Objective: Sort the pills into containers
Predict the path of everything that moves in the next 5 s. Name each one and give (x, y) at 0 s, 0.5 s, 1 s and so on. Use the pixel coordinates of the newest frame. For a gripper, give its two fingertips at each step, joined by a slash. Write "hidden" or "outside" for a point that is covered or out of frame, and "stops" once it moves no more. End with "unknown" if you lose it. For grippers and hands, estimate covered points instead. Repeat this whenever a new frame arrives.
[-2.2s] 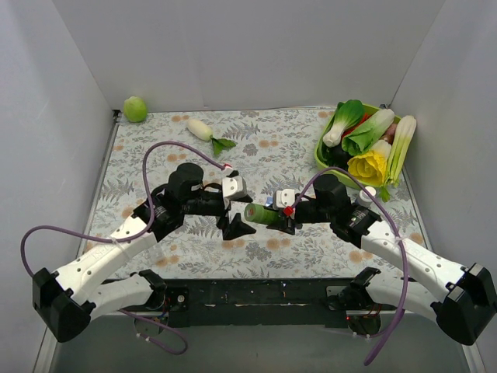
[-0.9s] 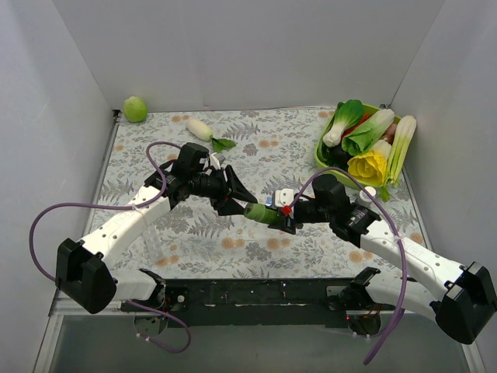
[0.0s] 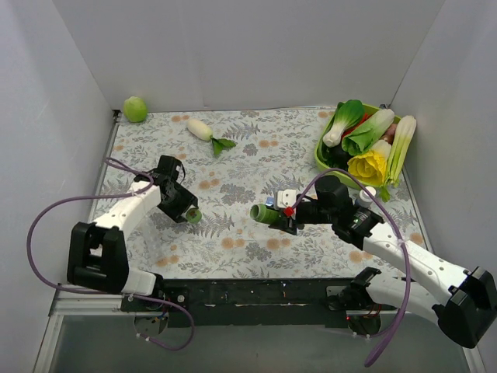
green pill bottle: (266, 214) (273, 211) (289, 207) (300, 209) (300, 209) (335, 121) (353, 102) (324, 163) (300, 195) (293, 201) (292, 200)
green bottle cap: (194, 215) (183, 215) (181, 215) hidden hidden hidden hidden hidden hidden hidden hidden
robot's left gripper: (187, 218)/(195, 209) (166, 216)/(186, 198) (203, 194)/(221, 192) (235, 204)/(245, 223) (234, 215)/(248, 232) (225, 207)/(240, 227) (220, 209)/(235, 229) (221, 208)/(237, 230) (211, 198)/(233, 216) (203, 194)/(226, 211) (203, 195)/(226, 212)
robot's right gripper: (268, 225)/(269, 208) (271, 223)/(273, 206) (293, 212)/(296, 198) (305, 228)/(306, 213) (301, 225)/(303, 211) (317, 129)/(328, 118) (338, 113)/(353, 100) (314, 180)/(322, 165) (303, 215)/(305, 201) (300, 213)/(301, 200) (300, 212)/(302, 199)

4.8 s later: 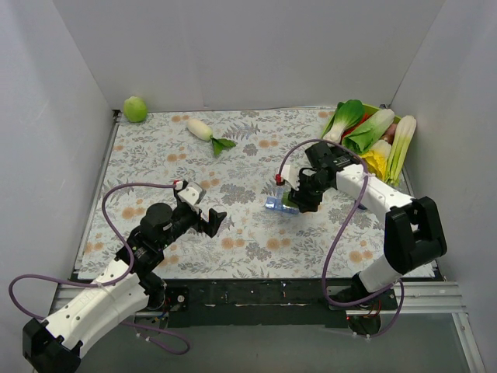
green pill bottle: (292, 200) (291, 201) (291, 202) (291, 202) (291, 202) (291, 203) (290, 203) (289, 209) (287, 216) (286, 214) (288, 212)
robot's left gripper: (203, 195)/(226, 212) (203, 195)/(226, 212) (203, 195)/(227, 212) (205, 195)/(227, 213) (205, 195)/(227, 213) (205, 195)/(227, 213) (204, 195)/(227, 213) (203, 196)/(226, 211) (185, 208)/(209, 197) (170, 227)/(192, 213) (170, 218)/(190, 208)
robot's right gripper: (300, 211)/(302, 198) (302, 213)/(303, 200) (302, 214)/(303, 201) (302, 212)/(303, 200) (302, 211)/(303, 199) (302, 213)/(302, 200) (300, 215)/(301, 203) (295, 214)/(296, 200) (282, 226)/(285, 209) (280, 223)/(284, 207) (281, 222)/(285, 205)

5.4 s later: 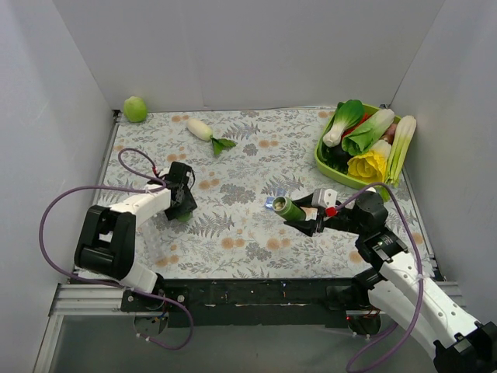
green pill bottle: (289, 210) (286, 217) (281, 210) (277, 213) (275, 214) (274, 213) (270, 215) (270, 219) (271, 223) (268, 229) (264, 226)
green bottle cap: (184, 215) (236, 203) (257, 208) (261, 209) (260, 210) (259, 209) (256, 209) (256, 213) (257, 217) (255, 222) (252, 218)
robot's left gripper: (177, 216)/(189, 210) (240, 199)/(245, 193) (259, 210)/(264, 202) (259, 209)/(264, 201) (262, 212)/(268, 203) (263, 212)/(272, 203) (258, 212)/(268, 204) (255, 212)/(264, 208) (260, 217)/(269, 215) (259, 221)/(265, 224) (255, 206)/(268, 213)
robot's right gripper: (284, 220)/(288, 203) (284, 227)/(286, 210) (279, 216)/(282, 199) (278, 224)/(281, 207) (278, 224)/(280, 207) (281, 224)/(283, 207) (275, 228)/(277, 211) (270, 232)/(272, 217) (275, 236)/(277, 221) (271, 245)/(271, 231) (265, 240)/(264, 226)

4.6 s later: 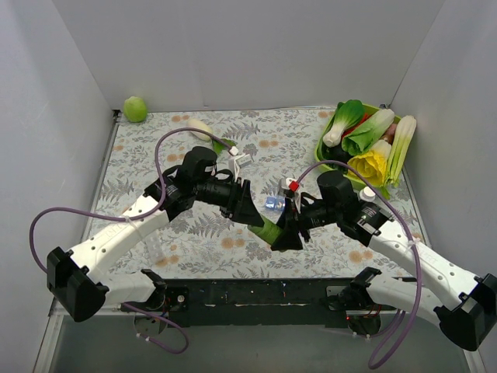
green pill bottle: (267, 231) (263, 225) (267, 218) (268, 211) (269, 206) (269, 213) (266, 223) (268, 211) (269, 204) (269, 205) (266, 225)
green bottle cap: (254, 223) (251, 217) (255, 212) (254, 206) (254, 200) (256, 206) (253, 216) (253, 206) (254, 201) (254, 201) (253, 218)
robot's left gripper: (259, 221)/(265, 224) (254, 200)/(267, 207) (235, 185)/(251, 184) (245, 194)/(265, 188) (251, 202)/(265, 197) (253, 208)/(263, 210) (248, 202)/(262, 218) (233, 198)/(252, 198) (248, 204)/(266, 190) (254, 203)/(265, 196) (253, 215)/(261, 221)
robot's right gripper: (270, 246)/(269, 233) (266, 240)/(264, 225) (269, 227)/(271, 210) (270, 219)/(273, 202) (269, 217)/(272, 201) (269, 228)/(271, 211) (266, 240)/(264, 225) (267, 224)/(267, 206) (270, 214)/(272, 196) (270, 214)/(271, 197) (267, 239)/(265, 224)

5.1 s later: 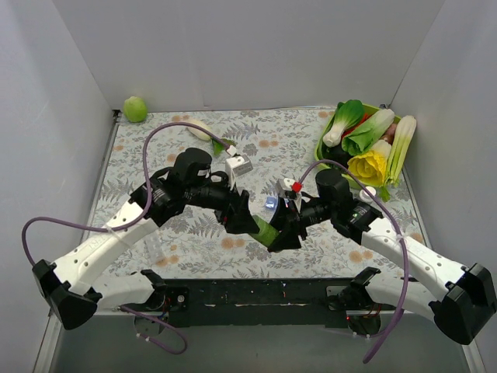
green pill bottle: (265, 232) (266, 218) (270, 204) (271, 206) (266, 232) (268, 219) (270, 209) (268, 218) (266, 232) (266, 225) (266, 215)
green bottle cap: (252, 224) (253, 211) (255, 200) (256, 201) (254, 225) (255, 214) (255, 205) (255, 212) (253, 227) (252, 221) (251, 212)
robot's left gripper: (249, 211)/(259, 228) (230, 190)/(249, 191) (246, 208)/(266, 192) (257, 207)/(267, 198) (254, 224)/(259, 233) (229, 194)/(243, 208) (247, 208)/(270, 196) (255, 209)/(265, 206) (250, 188)/(258, 219) (243, 204)/(260, 199) (250, 213)/(263, 204)
robot's right gripper: (267, 248)/(262, 234) (267, 230)/(266, 214) (271, 215)/(273, 198) (271, 216)/(273, 199) (268, 247)/(265, 232) (268, 235)/(265, 219) (271, 218)/(273, 201) (272, 223)/(273, 207) (270, 255)/(264, 242) (267, 223)/(268, 205) (268, 222)/(269, 205)

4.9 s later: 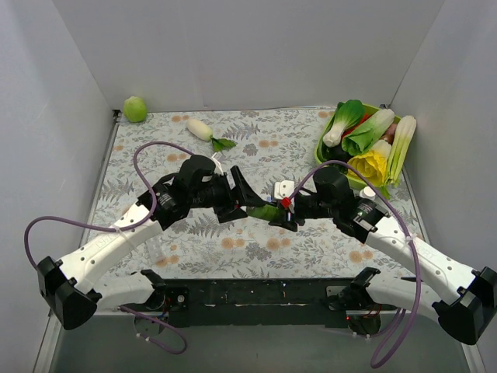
green pill bottle: (266, 212) (264, 235) (262, 239) (264, 221) (266, 218) (262, 225) (260, 236) (260, 240) (260, 238) (233, 223) (181, 198)
green bottle cap: (252, 209) (248, 232) (246, 236) (248, 218) (250, 214) (246, 223) (244, 234) (244, 239) (243, 236) (242, 235) hidden
robot's left gripper: (248, 214)/(264, 203) (252, 223)/(261, 225) (236, 184)/(250, 208) (236, 220)/(254, 209) (249, 218)/(260, 209) (245, 221)/(253, 226) (225, 199)/(235, 219) (240, 228)/(253, 233) (248, 237)/(256, 238) (229, 226)/(239, 223) (161, 204)/(173, 197)
robot's right gripper: (268, 222)/(269, 204) (268, 239)/(266, 223) (268, 256)/(261, 240) (266, 228)/(266, 210) (267, 226)/(267, 209) (263, 236)/(261, 219) (265, 250)/(260, 234) (265, 249)/(260, 234) (264, 248)/(259, 234) (265, 233)/(267, 208) (285, 219)/(291, 195)

